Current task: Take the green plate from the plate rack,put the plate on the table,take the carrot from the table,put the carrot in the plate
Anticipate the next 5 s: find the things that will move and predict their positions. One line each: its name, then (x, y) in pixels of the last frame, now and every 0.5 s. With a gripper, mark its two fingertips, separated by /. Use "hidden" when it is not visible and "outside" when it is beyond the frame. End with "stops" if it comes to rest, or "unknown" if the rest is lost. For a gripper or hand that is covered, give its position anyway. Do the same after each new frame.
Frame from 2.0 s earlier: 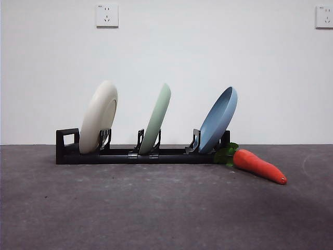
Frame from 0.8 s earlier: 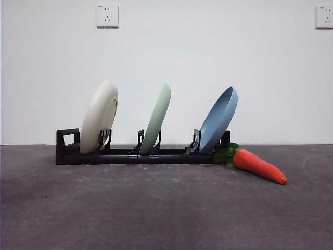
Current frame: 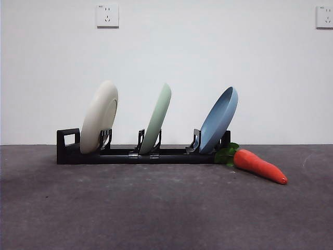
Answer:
green plate: (155, 119) (155, 119) (155, 119) (155, 119) (156, 117) (157, 91) (144, 40) (133, 65) (150, 164) (153, 182) (153, 182)
left gripper: outside (124, 18)/(149, 1) (151, 80)/(181, 74) (159, 104)/(179, 102) (165, 103)/(172, 103) (166, 69)/(170, 70) (157, 14)/(161, 15) (150, 51)/(153, 57) (156, 163)/(158, 173) (155, 151)/(176, 172) (189, 64)/(225, 71)

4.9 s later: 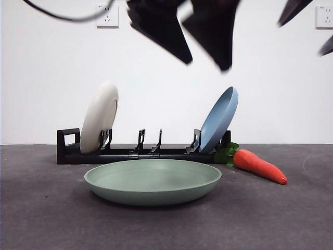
orange carrot with green leaves: (251, 164) (251, 164) (251, 164) (221, 147) (165, 146) (156, 169) stops
right gripper: (278, 26)/(319, 54) (228, 114)/(264, 122) (234, 147)/(258, 148) (206, 151)/(224, 148) (151, 150)/(172, 146) (139, 175)/(170, 172) (170, 98)/(217, 114) (268, 2)/(315, 18) outside outside outside

